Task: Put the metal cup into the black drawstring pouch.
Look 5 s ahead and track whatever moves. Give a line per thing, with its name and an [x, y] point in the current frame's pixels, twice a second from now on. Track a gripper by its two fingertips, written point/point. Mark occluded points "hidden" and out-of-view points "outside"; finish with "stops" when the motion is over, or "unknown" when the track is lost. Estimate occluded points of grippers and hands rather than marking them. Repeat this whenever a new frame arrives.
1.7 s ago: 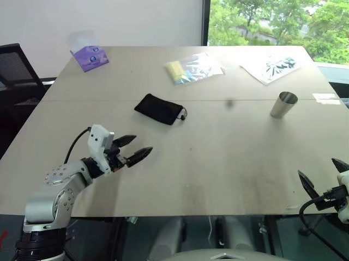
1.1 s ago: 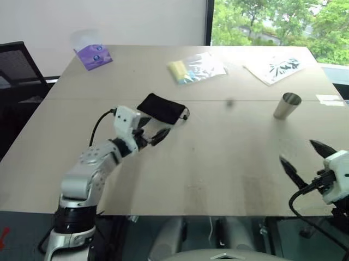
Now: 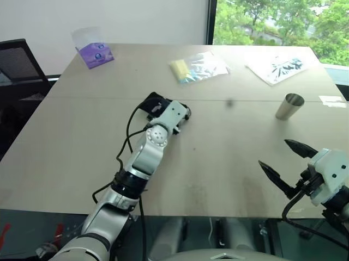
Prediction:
black drawstring pouch: [161, 109] [154, 109] [147, 109] [142, 109] [142, 108] [142, 108] [143, 108] [147, 110] [149, 112] stops
left gripper: [170, 110]/[177, 114] [161, 111]/[168, 116] [152, 113]/[160, 118] [145, 114]/[153, 120] [147, 113]/[154, 118] [149, 113]/[154, 116] [151, 112]/[155, 115] [154, 113]/[156, 115] [158, 115]/[159, 117] [158, 119]/[160, 121] [156, 121]/[157, 123]
right gripper: [258, 160]/[284, 140] [253, 163]/[278, 141] [248, 165]/[272, 142] [243, 171]/[266, 146] [243, 171]/[265, 146] [242, 170]/[265, 145] [247, 165]/[269, 140] [259, 153]/[280, 129] [286, 128]/[302, 106] [289, 114]/[299, 97] [283, 111]/[291, 100]

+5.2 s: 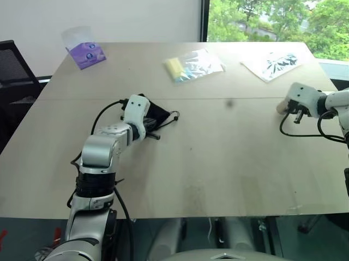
black drawstring pouch: [147, 113] [160, 113] [172, 113] [174, 115] [173, 115] [173, 116] [171, 115] [170, 114] [170, 113] [171, 112] [174, 107]
metal cup: [290, 103] [256, 101] [223, 98] [209, 105] [203, 115] [202, 119] [203, 117] [200, 119] [198, 120] [196, 122] [194, 117]
left gripper: [155, 121]/[156, 123] [168, 118]/[169, 120] [181, 115]/[182, 117] [185, 116]/[185, 119] [185, 117]/[185, 119] [184, 116]/[185, 119] [181, 117]/[181, 119] [181, 118]/[182, 121] [185, 119]/[185, 122] [188, 121]/[189, 124] [194, 120]/[195, 123]
right gripper: [284, 110]/[292, 101] [248, 105]/[257, 98] [212, 100]/[223, 95] [199, 108]/[209, 102] [193, 118]/[202, 113] [193, 122]/[201, 116] [196, 119]/[204, 115] [193, 121]/[201, 116] [190, 125]/[199, 118] [187, 128]/[196, 120] [190, 125]/[198, 116]

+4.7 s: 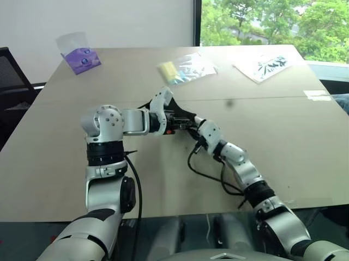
black drawstring pouch: [172, 111] [176, 105] [180, 103] [182, 122] [177, 120] [174, 113] [170, 111] [168, 111] [169, 112] [173, 114] [179, 113]
metal cup: [195, 121] [194, 113] [193, 110] [191, 122] [188, 124] hidden hidden hidden hidden hidden hidden
left gripper: [192, 122]/[193, 125] [196, 119]/[196, 121] [199, 115]/[199, 118] [197, 112]/[198, 114] [180, 106]/[180, 108] [174, 96]/[175, 98] [170, 92]/[171, 94] [167, 93]/[168, 95] [168, 97]/[169, 101] [175, 99]/[180, 105] [181, 92]/[191, 100]
right gripper: [187, 128]/[195, 120] [191, 122]/[200, 113] [193, 119]/[201, 110] [186, 129]/[194, 117] [197, 129]/[203, 112] [195, 115]/[204, 106] [190, 107]/[194, 101] [195, 100]/[198, 98] [212, 89]/[215, 88] [223, 77]/[225, 75] [219, 65]/[221, 62]

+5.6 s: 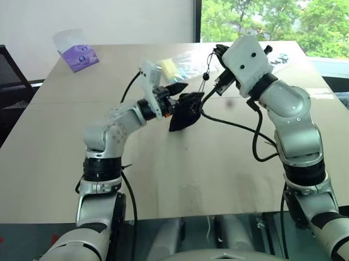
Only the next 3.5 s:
black drawstring pouch: [185, 111] [186, 112] [187, 113] [194, 111] [192, 112] [192, 109] [193, 104] [191, 101]
left gripper: [188, 84]/[204, 94] [200, 78]/[211, 85] [210, 72]/[214, 75] [203, 97]/[205, 100] [187, 100]/[196, 104] [166, 104]/[180, 110] [146, 118]/[162, 126] [136, 126]/[153, 133]
right gripper: [214, 51]/[216, 48] [214, 52]/[217, 49] [215, 53]/[218, 50] [269, 49]/[272, 47] [262, 94]/[273, 87] [257, 135]/[278, 124] [263, 162]/[288, 147] [267, 164]/[292, 147]

